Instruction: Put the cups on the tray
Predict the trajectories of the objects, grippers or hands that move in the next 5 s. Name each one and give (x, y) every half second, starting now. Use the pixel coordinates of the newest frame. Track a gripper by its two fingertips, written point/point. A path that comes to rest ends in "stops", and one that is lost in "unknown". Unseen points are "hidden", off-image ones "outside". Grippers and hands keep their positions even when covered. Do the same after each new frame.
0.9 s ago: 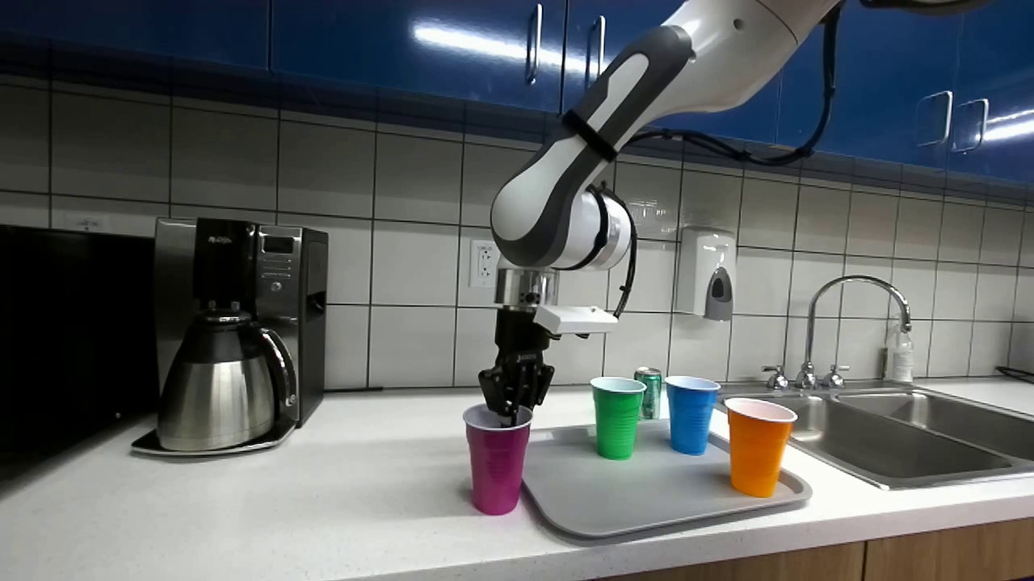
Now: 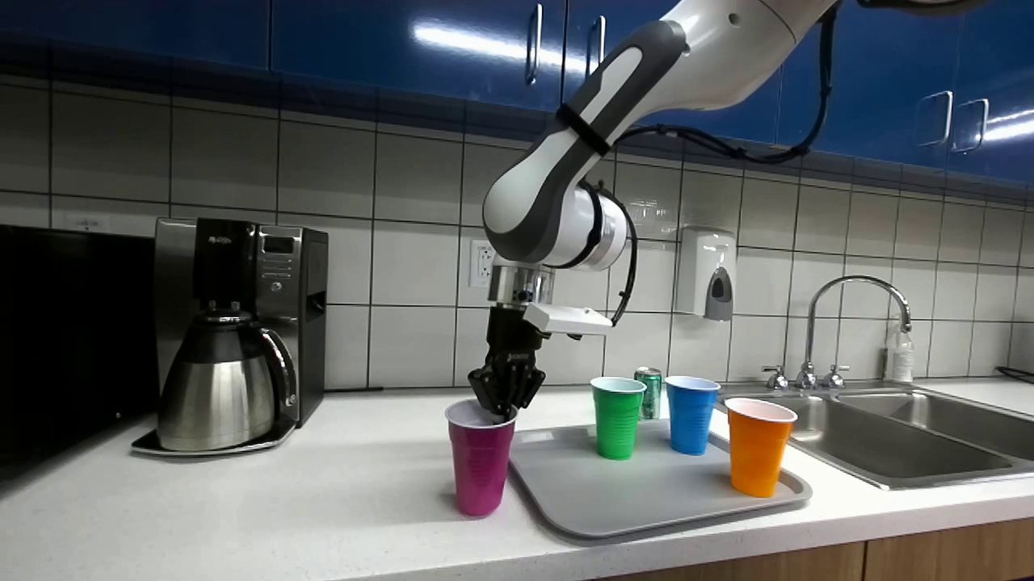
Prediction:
purple plastic cup: (480, 457) (484, 425) (524, 412) (560, 416) (584, 432) (587, 439) (589, 448) (593, 457) stops
gripper: (502, 440)/(501, 440) (503, 412)/(503, 412) (543, 398)/(542, 398) (581, 404)/(580, 404) (604, 420)/(603, 420) (605, 426)/(604, 426) (608, 436)/(607, 436) (619, 439)/(599, 443) (627, 413)/(590, 422) (625, 388)/(589, 398) (639, 366)/(602, 378)

